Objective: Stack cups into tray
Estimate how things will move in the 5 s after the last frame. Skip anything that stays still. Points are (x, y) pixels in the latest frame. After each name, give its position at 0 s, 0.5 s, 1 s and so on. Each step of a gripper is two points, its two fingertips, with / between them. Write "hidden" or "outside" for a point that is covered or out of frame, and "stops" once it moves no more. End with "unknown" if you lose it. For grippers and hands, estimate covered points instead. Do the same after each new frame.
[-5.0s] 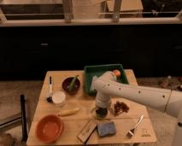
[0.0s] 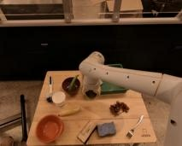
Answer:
robot's right gripper: (92, 94)/(89, 93) (89, 91)/(86, 90) (87, 87)/(84, 87) (85, 83)/(82, 83) (83, 81)/(81, 81) (81, 79)/(78, 80) (79, 78)/(76, 79) (77, 78)/(74, 79) (84, 77)/(82, 77) (91, 76)/(89, 76) (97, 77)/(95, 77)

